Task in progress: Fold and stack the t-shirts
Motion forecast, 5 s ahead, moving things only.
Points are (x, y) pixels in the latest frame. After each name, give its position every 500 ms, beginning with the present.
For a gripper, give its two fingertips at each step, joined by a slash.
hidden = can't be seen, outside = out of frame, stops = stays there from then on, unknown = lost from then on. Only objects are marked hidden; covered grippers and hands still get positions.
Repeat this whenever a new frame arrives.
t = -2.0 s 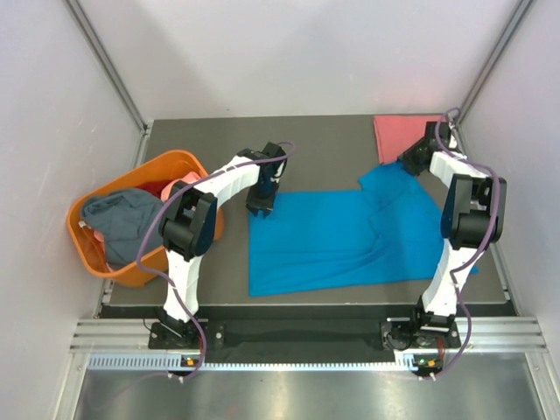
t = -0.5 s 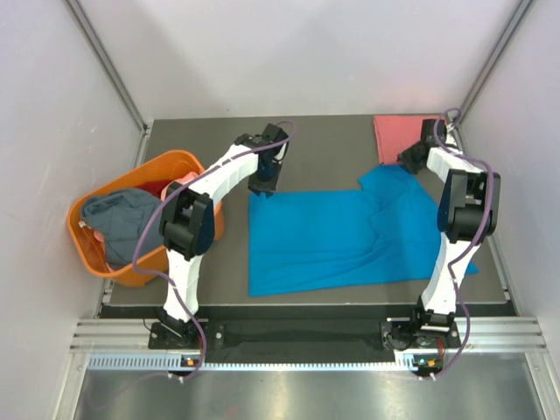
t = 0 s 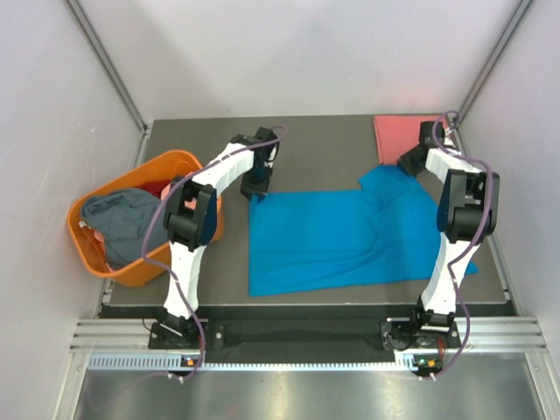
blue t-shirt: (357, 236) (357, 236) (357, 236) (358, 236) (358, 236) (359, 235) (360, 236) (361, 243) (361, 247) (361, 250) (361, 252)
robot's left gripper: (252, 201)/(259, 202) (248, 198)/(256, 201) (245, 197)/(254, 200) (254, 197)/(254, 197) (250, 197)/(250, 197) (247, 198)/(247, 198) (246, 209)/(246, 209) (247, 216)/(247, 216) (252, 230)/(252, 230) (246, 237)/(246, 237) (243, 242)/(243, 242)
robot's right gripper: (398, 167)/(400, 169) (399, 170)/(399, 170) (401, 165)/(401, 165) (405, 165)/(405, 165) (420, 164)/(420, 164) (434, 156)/(434, 156) (445, 168)/(445, 168) (459, 189)/(459, 189) (458, 217)/(458, 217) (460, 223)/(460, 223) (457, 239)/(457, 239)

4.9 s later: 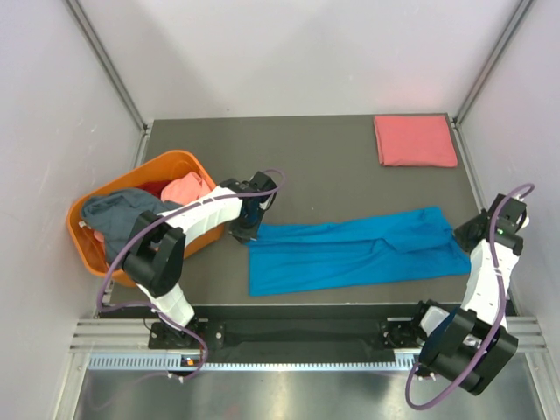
robot's left gripper: (243, 242)/(243, 242) (247, 251)/(248, 251) (251, 230)/(259, 232) (258, 237)/(266, 240) (251, 245)/(261, 252) (249, 248)/(258, 253) (250, 251)/(259, 257) (250, 250)/(250, 250) (254, 218)/(254, 218) (256, 210)/(256, 210) (252, 210)/(252, 210)
robot's right gripper: (457, 238)/(457, 238) (458, 243)/(458, 243) (460, 257)/(460, 257) (457, 252)/(457, 252) (454, 249)/(454, 249) (454, 247)/(454, 247) (455, 247)/(455, 247) (456, 244)/(456, 244) (455, 197)/(455, 197) (467, 213)/(469, 216) (448, 256)/(450, 260)

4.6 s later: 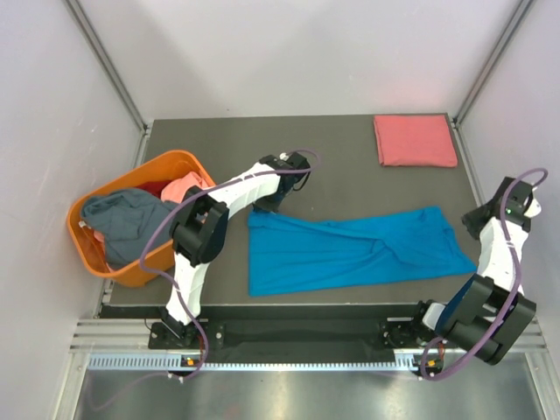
blue t-shirt: (357, 250) (357, 250) (357, 250) (357, 250) (357, 250) (356, 245) (355, 234) (355, 228) (355, 228) (355, 232) (356, 237)
robot's left gripper: (255, 211)/(255, 211) (250, 210)/(250, 210) (251, 212)/(251, 212) (251, 213)/(251, 213) (251, 213)/(251, 213) (256, 199)/(256, 199) (257, 187)/(257, 187) (255, 183)/(255, 183) (257, 181)/(257, 181) (256, 193)/(256, 193) (251, 205)/(251, 205)
robot's right gripper: (467, 224)/(470, 228) (446, 260)/(449, 264) (450, 259)/(453, 265) (445, 264)/(448, 269) (449, 260)/(449, 260) (461, 214)/(461, 214) (447, 167)/(447, 167) (448, 158)/(448, 158) (446, 157)/(446, 157) (455, 167)/(455, 167) (460, 193)/(460, 193)

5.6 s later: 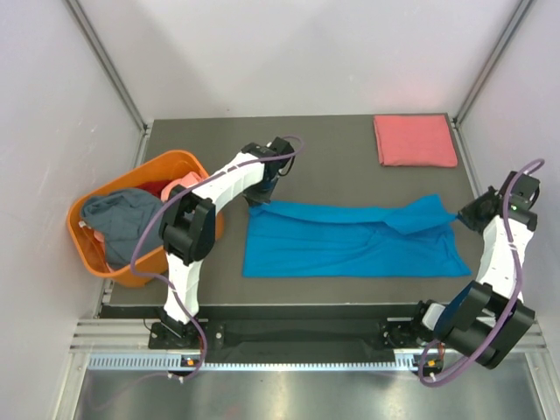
robot's left gripper: (251, 206)/(251, 206) (247, 218)/(247, 218) (250, 228)/(250, 228) (246, 226)/(249, 228) (258, 221)/(262, 222) (253, 232)/(257, 234) (276, 212)/(281, 213) (277, 216)/(282, 217) stops
robot's right gripper: (460, 217)/(460, 217) (465, 236)/(465, 236) (456, 253)/(456, 253) (456, 255)/(457, 257) (460, 244)/(462, 248) (413, 232)/(416, 234) (396, 248)/(401, 250) (393, 252)/(396, 253) (396, 253)/(400, 254) (395, 254)/(399, 256) (397, 251)/(397, 251)

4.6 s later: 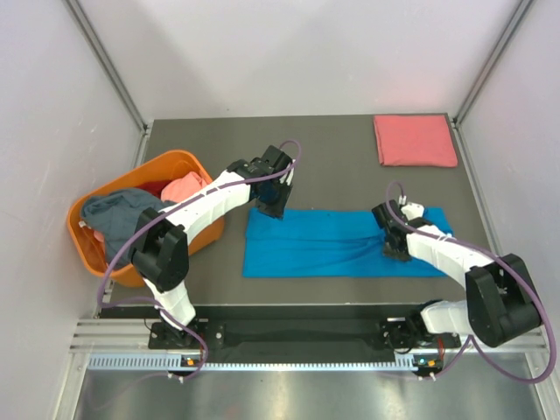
robot's left gripper: (276, 217)/(282, 219) (276, 217)/(282, 219) (277, 219)/(282, 221) (277, 220)/(282, 221) (275, 220)/(281, 222) (275, 220)/(280, 222) (276, 221)/(282, 223) (289, 224)/(294, 225) (280, 194)/(287, 195) (249, 200)/(258, 202) (251, 209)/(254, 210)
robot's right gripper: (395, 255)/(398, 255) (396, 245)/(396, 245) (399, 245)/(403, 247) (390, 245)/(393, 246) (385, 251)/(388, 252) (388, 251)/(388, 251) (385, 249)/(385, 249) (379, 247)/(383, 249) (422, 205)/(429, 209) (446, 202)/(454, 207) (447, 205)/(457, 211)

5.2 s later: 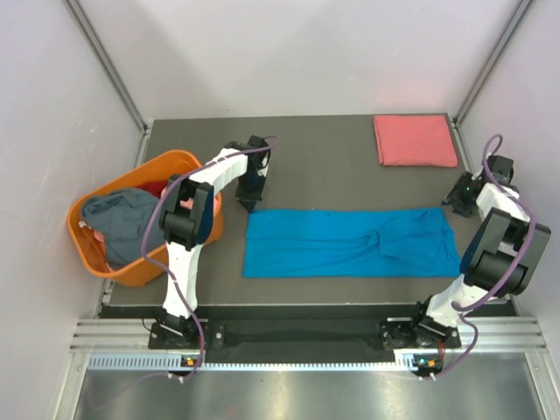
robot's left gripper: (252, 213)/(252, 213) (251, 212)/(251, 212) (251, 212)/(251, 212) (251, 212)/(251, 212) (251, 212)/(251, 212) (250, 212)/(250, 212) (242, 210)/(242, 210) (245, 197)/(245, 197) (270, 186)/(271, 186) (363, 206)/(367, 206) (378, 223)/(382, 222)
robot's right gripper: (444, 204)/(453, 210) (443, 209)/(443, 209) (448, 213)/(448, 213) (445, 204)/(451, 208) (440, 210)/(444, 214) (444, 217)/(444, 217) (444, 212)/(444, 212) (443, 204)/(443, 204) (445, 181)/(449, 186) (459, 212)/(464, 218) (443, 235)/(448, 240)

